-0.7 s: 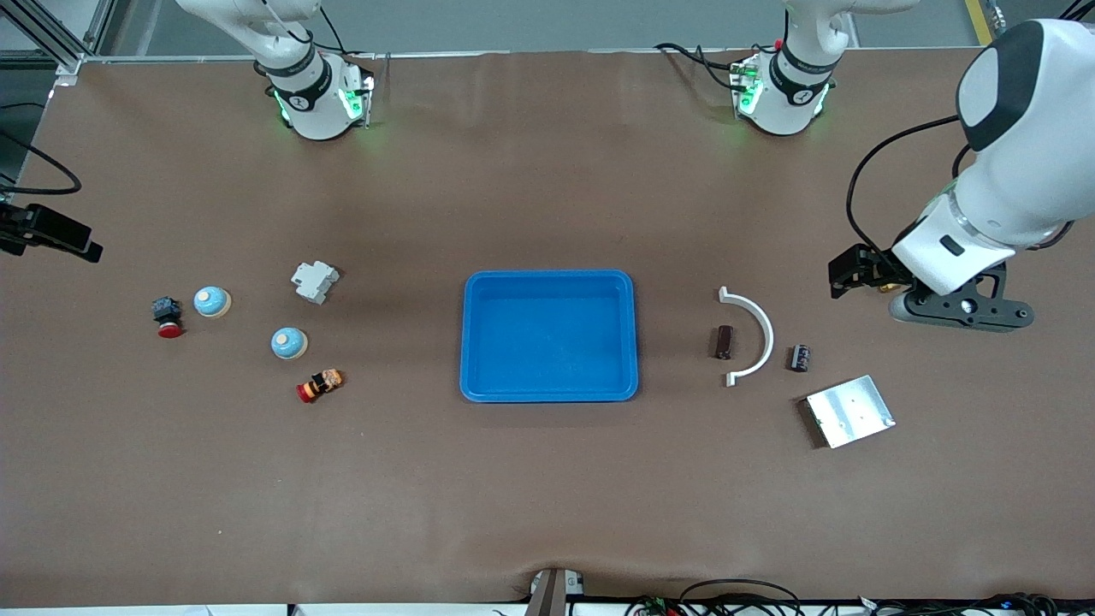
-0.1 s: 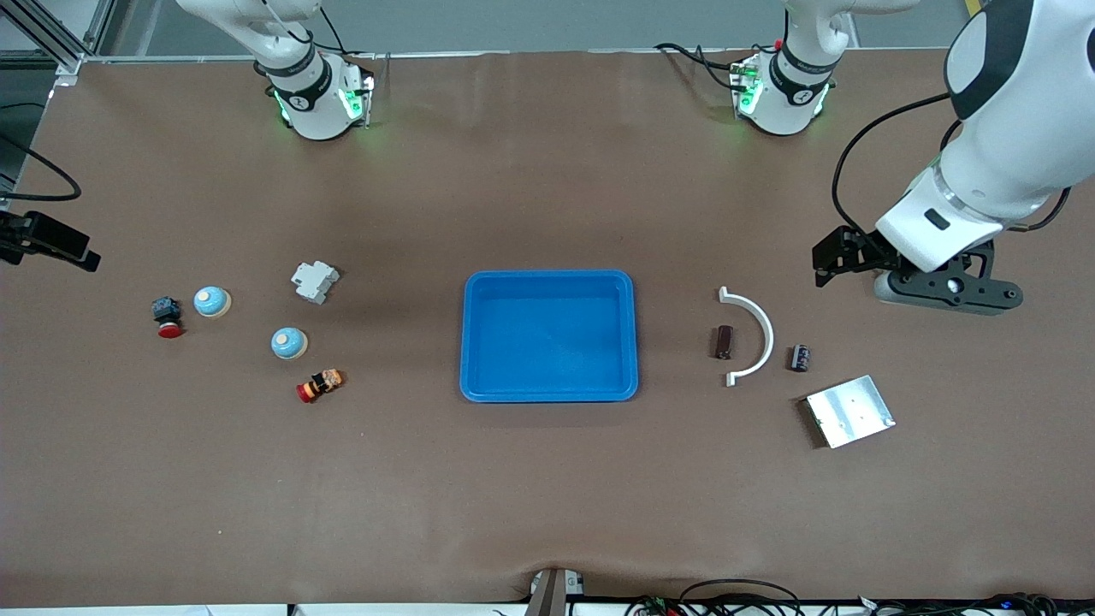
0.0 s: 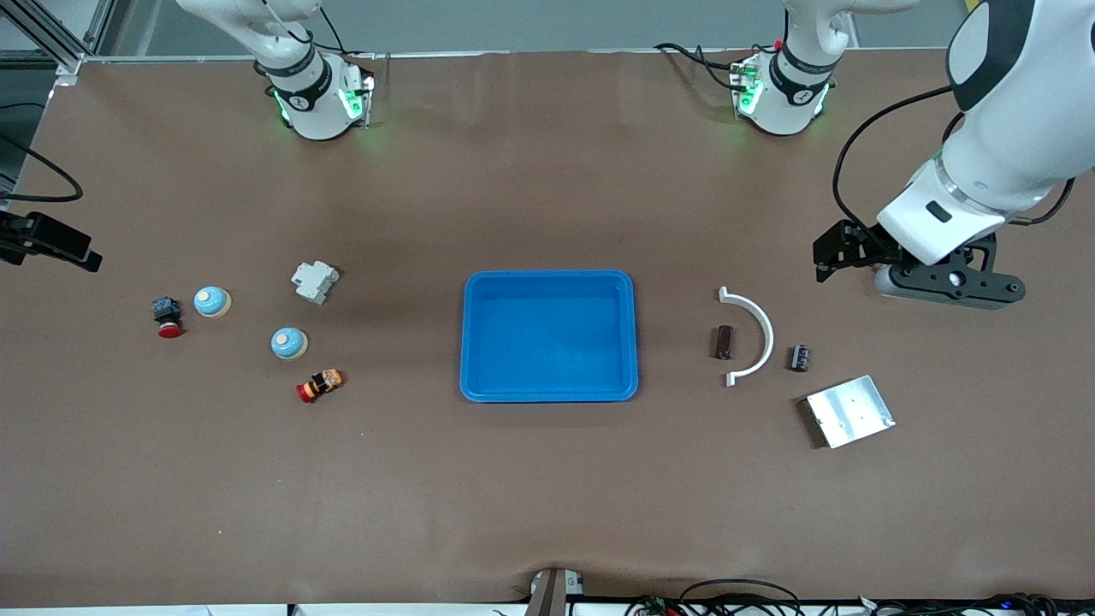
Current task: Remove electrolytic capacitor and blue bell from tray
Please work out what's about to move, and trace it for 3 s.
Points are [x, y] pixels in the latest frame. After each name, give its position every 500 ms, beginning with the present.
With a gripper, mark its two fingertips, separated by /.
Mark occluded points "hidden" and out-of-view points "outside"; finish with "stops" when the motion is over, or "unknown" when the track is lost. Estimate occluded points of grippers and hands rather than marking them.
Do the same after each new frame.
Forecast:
robot's left gripper: [821, 279]/[889, 288] [829, 267]/[900, 277] [848, 256]/[921, 263] stops

